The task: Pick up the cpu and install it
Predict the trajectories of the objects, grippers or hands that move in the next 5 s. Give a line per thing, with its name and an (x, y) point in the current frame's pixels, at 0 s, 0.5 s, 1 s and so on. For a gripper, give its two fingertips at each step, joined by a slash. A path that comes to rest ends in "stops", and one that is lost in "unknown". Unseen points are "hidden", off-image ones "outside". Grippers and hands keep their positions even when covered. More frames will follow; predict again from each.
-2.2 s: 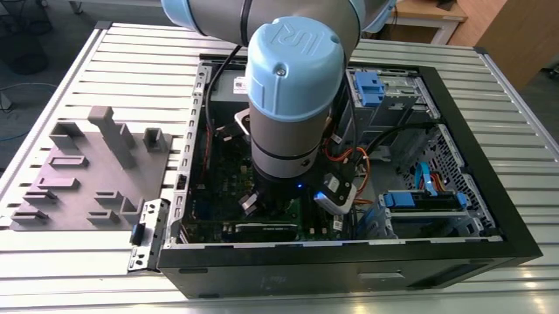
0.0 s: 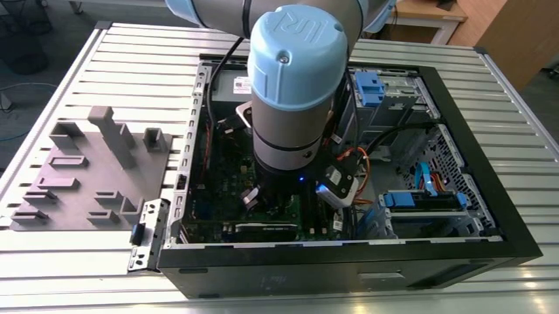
gripper: (283, 209)/(283, 209) (283, 209)/(283, 209) (284, 208)/(283, 208) (284, 206)/(284, 206) (284, 205)/(284, 205) (285, 204)/(285, 204) (285, 201)/(285, 201) (285, 200)/(285, 200) stops

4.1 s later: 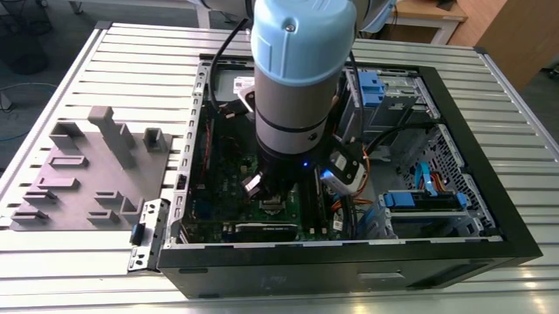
gripper: (285, 199)/(285, 199) (286, 198)/(285, 198) (286, 196)/(286, 197) (286, 195)/(286, 195) (286, 193)/(286, 193) (286, 190)/(285, 190) (286, 187)/(285, 187) (285, 184)/(285, 184) (285, 181)/(285, 181) (285, 176)/(284, 177) (284, 172)/(284, 172)

